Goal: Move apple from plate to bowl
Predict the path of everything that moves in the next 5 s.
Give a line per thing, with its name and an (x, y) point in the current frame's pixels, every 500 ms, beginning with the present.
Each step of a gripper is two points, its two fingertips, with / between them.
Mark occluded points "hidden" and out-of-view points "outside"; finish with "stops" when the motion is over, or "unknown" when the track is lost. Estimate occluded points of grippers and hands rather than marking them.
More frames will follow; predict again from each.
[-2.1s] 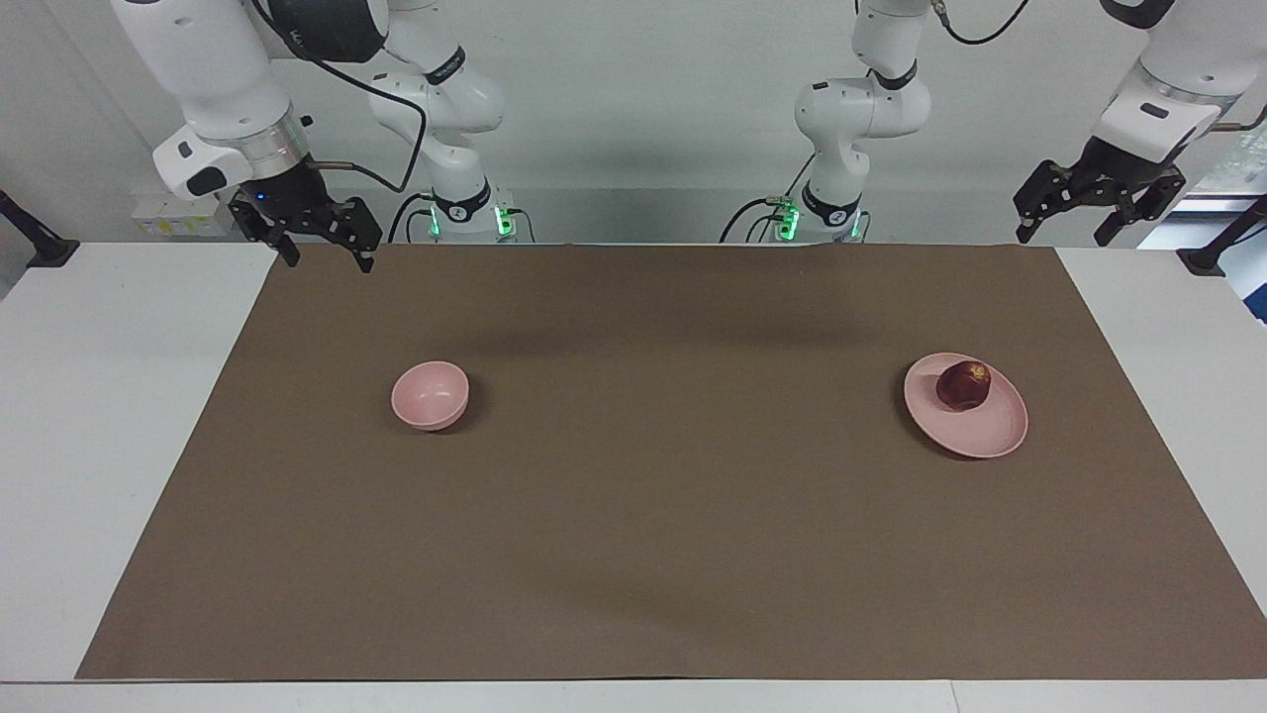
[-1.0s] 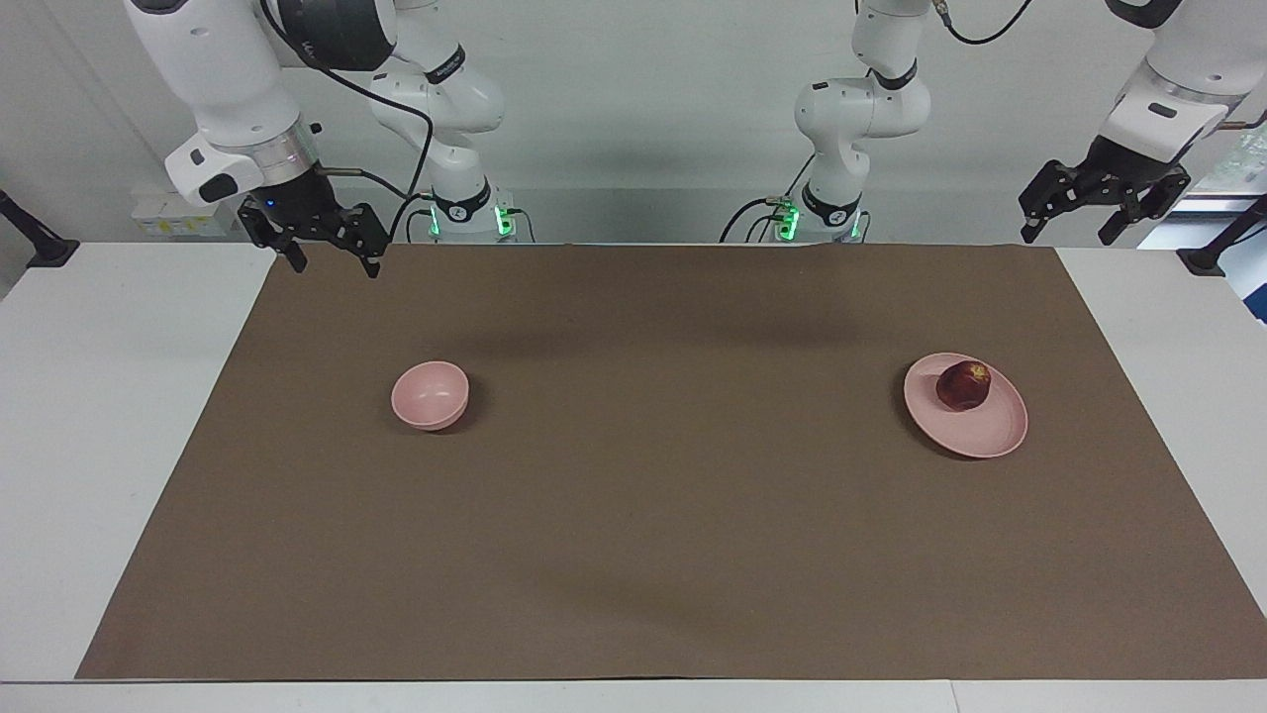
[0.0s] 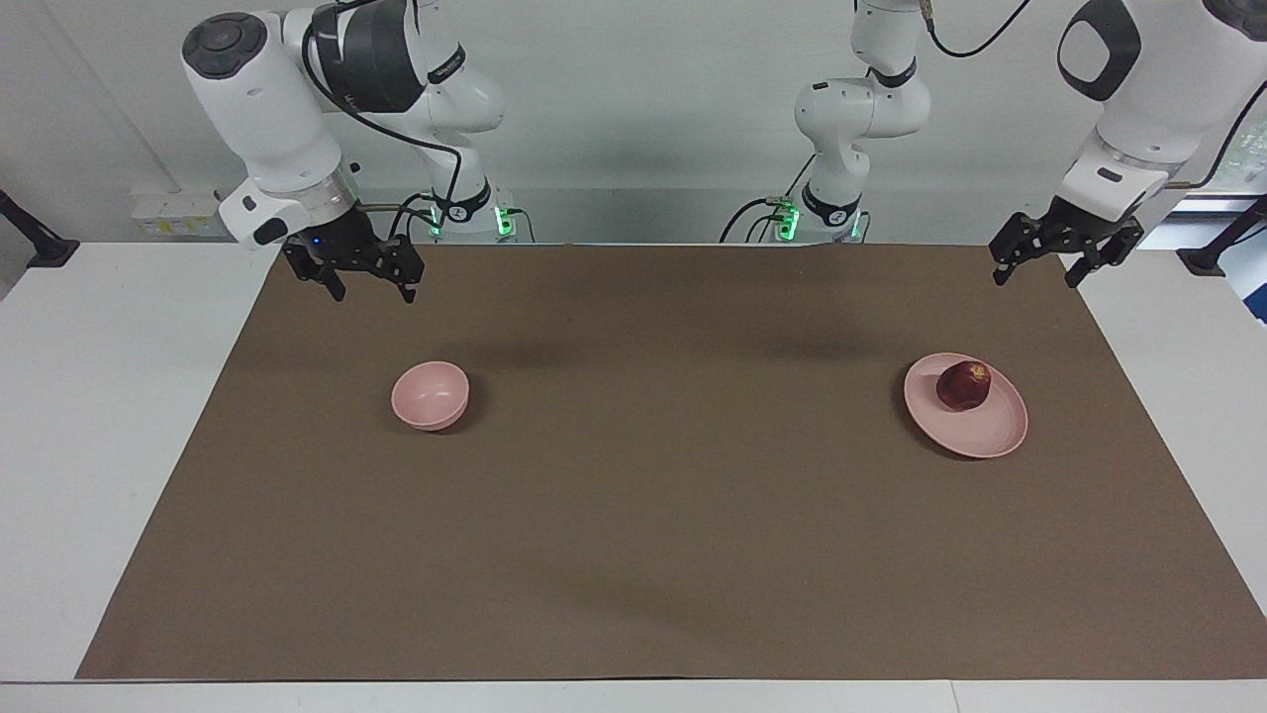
dark red apple: (964, 384) (964, 384) (964, 384) (964, 384) (964, 384) (964, 384) (964, 384) (969, 383) (976, 380) (884, 380) (787, 367)
robot's left gripper: (1000, 283)/(1067, 285) (985, 303)/(1049, 315) (976, 323)/(1037, 342) (957, 359)/(1015, 381) (952, 376)/(1007, 400) (947, 378)/(1000, 403) (941, 377)/(993, 402) (947, 385)/(984, 403) (959, 379)/(998, 394) (872, 376)/(907, 390) (776, 364)/(806, 376)
robot's right gripper: (345, 297)/(410, 299) (391, 336)/(451, 337) (457, 352)/(511, 361) (519, 359)/(564, 376) (577, 363)/(612, 386) (622, 350)/(652, 376) (641, 344)/(668, 373) (645, 343)/(671, 373) (662, 335)/(687, 366) stops

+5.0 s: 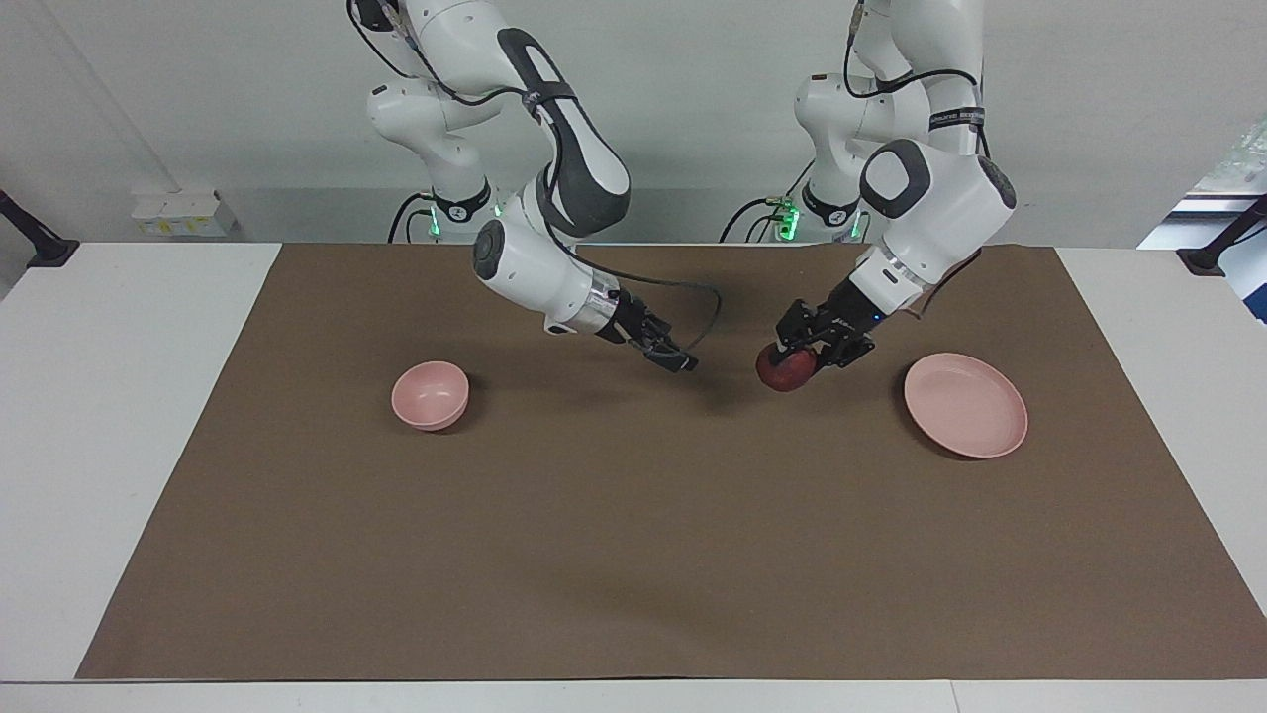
dark red apple: (786, 366) (737, 357) (718, 351) (713, 348) (705, 345) (695, 345) (685, 350) (659, 354) (617, 356) (561, 365) (492, 382)
robot's left gripper: (776, 364)/(805, 376) (720, 352)/(747, 365) (705, 346)/(732, 359) (705, 347)/(731, 360) (682, 339)/(710, 353) (681, 339)/(709, 353) (677, 329)/(718, 350) (695, 327)/(738, 349) (801, 354)/(853, 368) (919, 336)/(983, 344) (1003, 263)/(1073, 268)
robot's right gripper: (668, 334)/(692, 365) (669, 334)/(697, 361) (661, 340)/(688, 365) (672, 334)/(697, 364) (694, 330)/(715, 360) (695, 332)/(714, 359) (685, 346)/(699, 372) (663, 348)/(679, 373) (611, 351)/(639, 367) (553, 364)/(591, 369) (476, 387)/(517, 382)

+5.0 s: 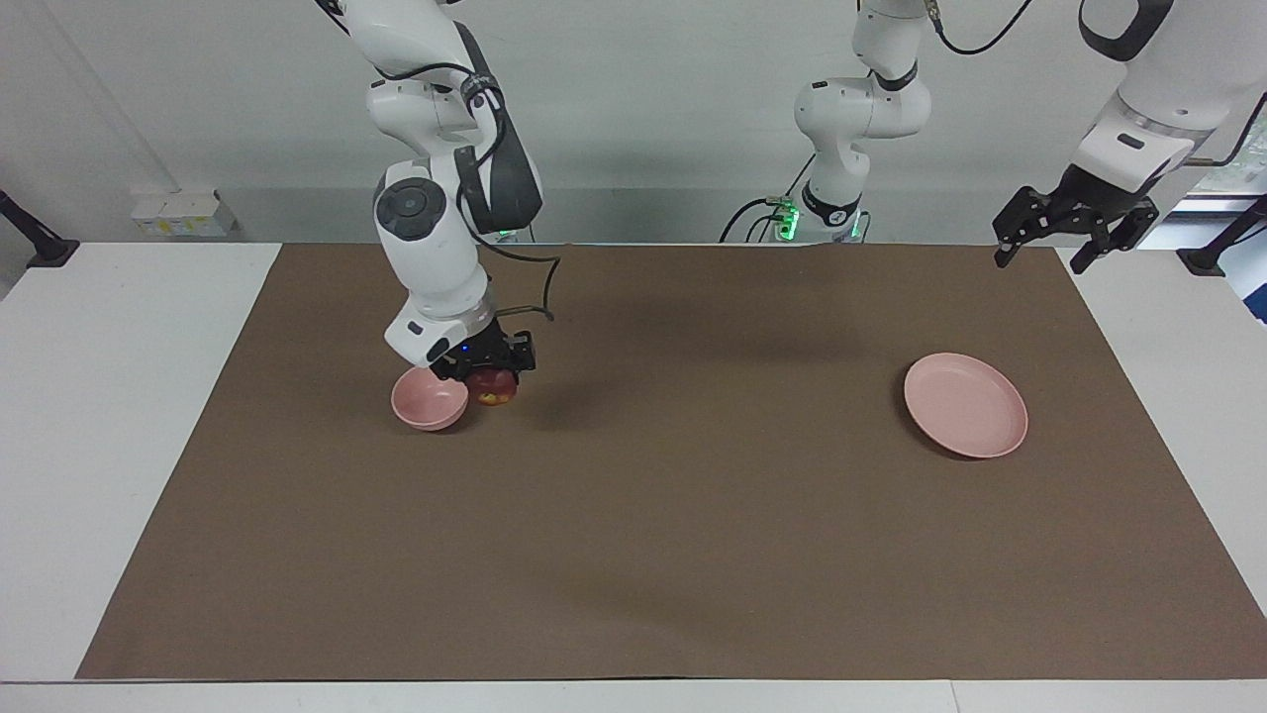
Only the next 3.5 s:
dark red apple: (491, 382) (418, 384) (418, 388) (428, 396) stops
robot's left gripper: (1003, 262)/(1073, 268) (1002, 237)/(1074, 243) stops
robot's right gripper: (475, 387)/(516, 382) (404, 391)/(445, 384) (407, 391)/(446, 385) (416, 405)/(453, 400) (389, 394)/(447, 388) (331, 355)/(397, 352) (309, 275)/(378, 277) (300, 265)/(370, 267)

